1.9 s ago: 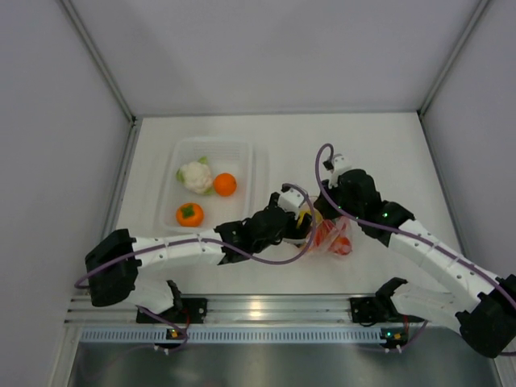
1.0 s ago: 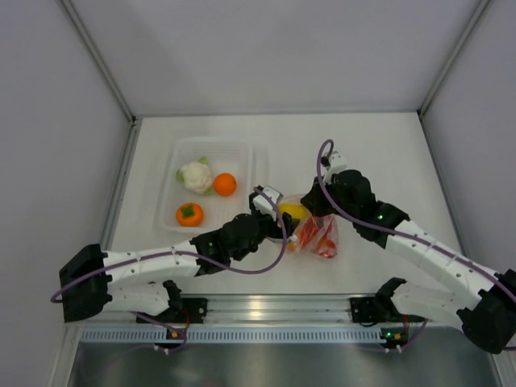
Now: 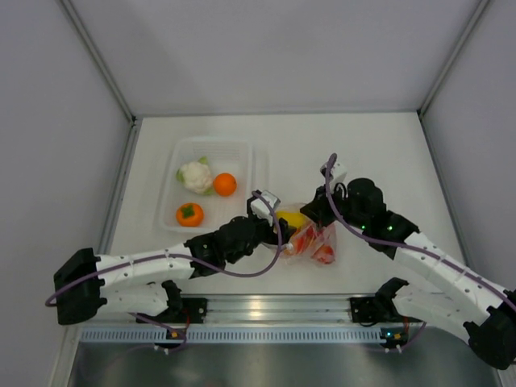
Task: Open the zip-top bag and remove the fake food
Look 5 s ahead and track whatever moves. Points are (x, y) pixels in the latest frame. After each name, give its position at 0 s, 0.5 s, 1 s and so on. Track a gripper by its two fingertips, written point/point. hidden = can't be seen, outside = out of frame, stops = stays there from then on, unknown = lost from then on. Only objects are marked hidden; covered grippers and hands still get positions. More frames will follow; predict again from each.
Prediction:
clear zip-top bag: (306, 232) (309, 228) (304, 221) (301, 218) (306, 216) (304, 214) (307, 215) (310, 218) (309, 218) (307, 218) (312, 220)
yellow pear: (290, 220) (296, 213) (295, 207) (292, 203) (293, 209) (260, 189) (236, 200) (219, 217) (222, 216) (223, 217) hidden
round red tomato: (297, 243) (300, 235) (292, 222) (287, 225) (297, 223) (298, 219) (301, 220) (303, 223) (302, 228) stops
red bell pepper: (322, 248) (320, 247) (312, 239) (312, 237) (321, 232) (324, 230) (326, 231) stops
yellow lemon: hidden hidden hidden (305, 206) (306, 204) (313, 201) (314, 201) (314, 204) (309, 206) (308, 206) (310, 202)
left gripper: (293, 231)/(281, 213) (294, 217)/(285, 203) (297, 209)/(287, 195) (296, 208)/(282, 191) (297, 213)/(279, 195) (268, 197)/(253, 183) (245, 202)/(229, 194) (233, 208)/(212, 206) (257, 186)/(240, 162) (290, 195)/(275, 178) (309, 218)/(299, 206)
right gripper: (301, 210)/(303, 213) (308, 207)/(311, 210) (312, 209)/(315, 212) (315, 211)/(317, 214) (318, 207)/(321, 210) (321, 208)/(323, 211) (325, 209)/(327, 212) (326, 207)/(328, 210) (314, 195)/(317, 198) (309, 194)/(312, 197) (317, 194)/(319, 197)

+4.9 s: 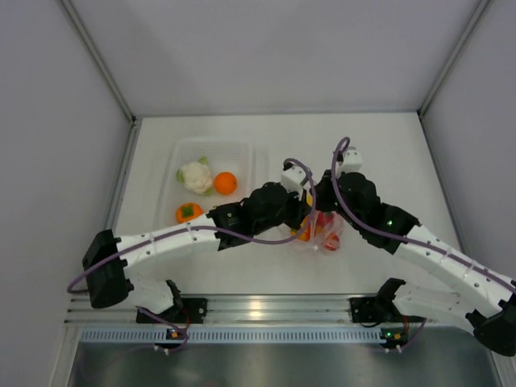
round red tomato: (303, 229) (302, 229) (305, 228) hidden hidden (305, 224) (301, 227) (300, 225) (294, 212) (296, 210) (300, 197)
red bell pepper: (328, 232) (327, 234) (329, 235) (333, 235) (331, 237) (327, 238) (324, 238) (326, 239) (324, 243) (322, 247) (316, 248)
yellow lemon: (310, 202) hidden hidden hidden hidden (314, 207) (306, 206) hidden hidden hidden (314, 223)
left gripper: (309, 217)/(298, 206) (314, 226)/(305, 211) (317, 229)/(303, 212) (326, 228)/(310, 210) (314, 235)/(307, 212) (303, 239)/(301, 214) (303, 242)/(298, 217) (302, 238)/(293, 215) (303, 225)/(285, 210) (307, 223)/(286, 207) (309, 209)/(290, 197)
right gripper: (316, 193)/(318, 196) (320, 199)/(322, 202) (325, 204)/(328, 207) (329, 208)/(331, 211) (326, 208)/(328, 211) (319, 204)/(322, 207) (306, 203)/(308, 206) (303, 204)/(305, 207) (309, 203)/(312, 206) (310, 206)/(313, 209) (313, 209)/(316, 212)

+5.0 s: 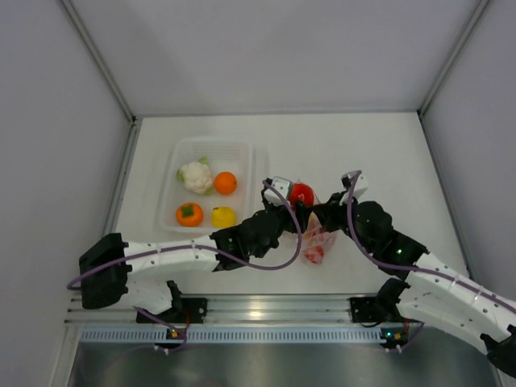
clear zip-top bag: (312, 225) (313, 231) (317, 221) (320, 218) (321, 218) (318, 217) (315, 216) (307, 211) (296, 209) (298, 210) (304, 207)
round red tomato: (301, 196) (305, 187) (258, 172) (233, 162) (227, 157) (227, 162) (226, 167) stops
red bell pepper: (315, 248) (320, 244) (323, 241) (326, 240) (328, 240) (327, 239) (326, 237) (316, 230) (301, 224) (300, 220) (307, 216)
yellow lemon: (314, 223) (319, 219) (323, 214) (325, 211) (325, 210) (319, 210) (314, 210) (304, 205) (297, 196) hidden hidden
small orange toy food: (311, 236) (310, 231) (315, 228) (317, 227) (317, 228) (315, 230) (312, 232) (302, 227) (289, 218) hidden hidden
left gripper: (310, 208)/(290, 196) (317, 198)/(293, 188) (269, 183)/(251, 162) (246, 173)/(232, 148) (247, 168)/(234, 147) (273, 177)/(255, 159) (299, 185)/(277, 172) (299, 191)/(283, 175) (295, 206)/(285, 193) (309, 213)/(298, 199) (319, 212)/(304, 198)
right gripper: (314, 209)/(316, 212) (320, 218)/(322, 221) (326, 213)/(329, 216) (331, 211)/(333, 214) (332, 209)/(335, 212) (323, 202)/(326, 206) (314, 195)/(316, 199) (301, 187)/(304, 190) (300, 186)/(302, 190) (315, 198)/(318, 201) (327, 209)/(330, 212)

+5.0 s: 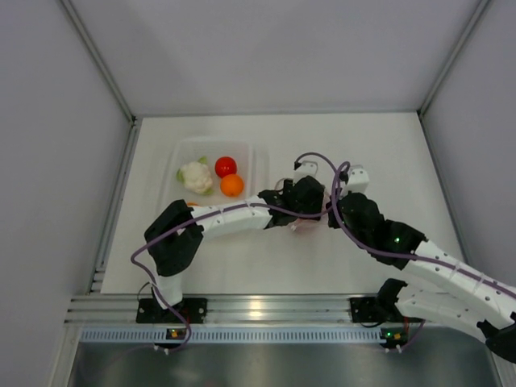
clear zip-top bag: (305, 206) (313, 205) (324, 203) (324, 204) (315, 209) (313, 212) (317, 212) (320, 211) (323, 210) (324, 210) (332, 209)
red bell pepper: (307, 216) hidden hidden hidden hidden hidden hidden hidden hidden (331, 214) (337, 212)
yellow lemon: hidden hidden hidden hidden (301, 196) (304, 195) (308, 193) (312, 192) (315, 191) (316, 191) (324, 190)
left gripper: (320, 212)/(305, 198) (330, 217)/(316, 200) (338, 216)/(326, 200) (336, 217)/(324, 200) (326, 219)/(312, 204) (328, 220)/(312, 205) (333, 221)/(323, 205) (333, 224)/(335, 206) (334, 226)/(343, 207) (334, 225)/(344, 206) (340, 223)/(349, 205)
right gripper: (328, 210)/(331, 213) (336, 219)/(339, 222) (340, 225)/(343, 228) (339, 226)/(342, 229) (337, 217)/(339, 221) (336, 213)/(339, 216) (340, 215)/(342, 218) (344, 218)/(347, 221) (349, 220)/(351, 223) (353, 219)/(356, 223) (355, 220)/(358, 223)

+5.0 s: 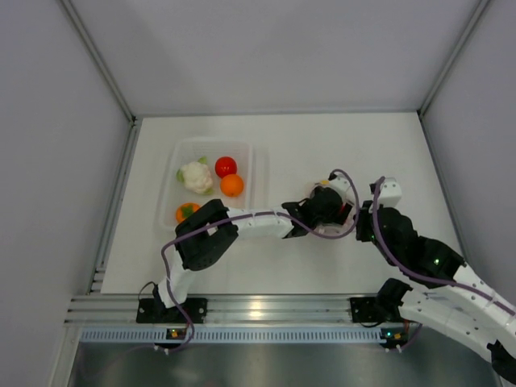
clear zip-top bag: (332, 209) (333, 206) (323, 210) (314, 215) (313, 216) (314, 212) (314, 210) (312, 211) (313, 210) stops
red bell pepper: (338, 212) (342, 212) (330, 211) hidden hidden hidden hidden (314, 213) (316, 211) (315, 200) (302, 183)
yellow lemon: (324, 189) (326, 188) hidden hidden hidden hidden hidden hidden (314, 196) hidden (316, 196)
left gripper: (340, 223)/(349, 205) (341, 222)/(348, 202) (330, 221)/(335, 202) (322, 223)/(327, 204) (323, 224)/(327, 206) (326, 221)/(331, 203) (329, 218)/(327, 200) (321, 219)/(316, 199) (316, 220)/(310, 199) (317, 213)/(303, 192) (275, 183)/(258, 167)
right gripper: (356, 220)/(358, 223) (356, 219)/(358, 223) (347, 209)/(349, 212) (337, 202)/(340, 205) (336, 201)/(338, 204) (336, 201)/(339, 205) (335, 209)/(338, 212) (332, 213)/(334, 216) (332, 210)/(335, 214) (336, 206)/(339, 209) (337, 201)/(340, 204)

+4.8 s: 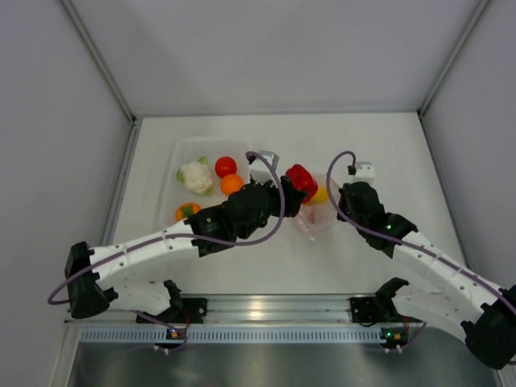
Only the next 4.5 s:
clear zip-top bag: (316, 206) (311, 206) (307, 209) (303, 204) (308, 204) (313, 205) (318, 205) (315, 204) (301, 205) (295, 207)
red bell pepper: (302, 183) hidden (207, 151) (206, 155) stops
yellow lemon: (318, 194) (313, 199) (308, 202) (304, 201) hidden hidden hidden hidden (304, 202) hidden
left gripper: (306, 196)/(288, 178) (229, 164)/(212, 150) (226, 156)/(214, 135) (285, 168)/(257, 146) (305, 183)/(281, 163) (319, 198)/(302, 181) (332, 211)/(321, 197) (319, 213)/(311, 198) (300, 219)/(293, 204) (295, 231)/(292, 213)
right gripper: (339, 202)/(341, 206) (335, 199)/(337, 203) (327, 197)/(330, 200) (317, 187)/(319, 190) (324, 189)/(326, 192) (332, 191)/(334, 194) (340, 194)/(342, 197) (337, 194)/(339, 198) (322, 187)/(325, 190) (310, 185)/(313, 188)

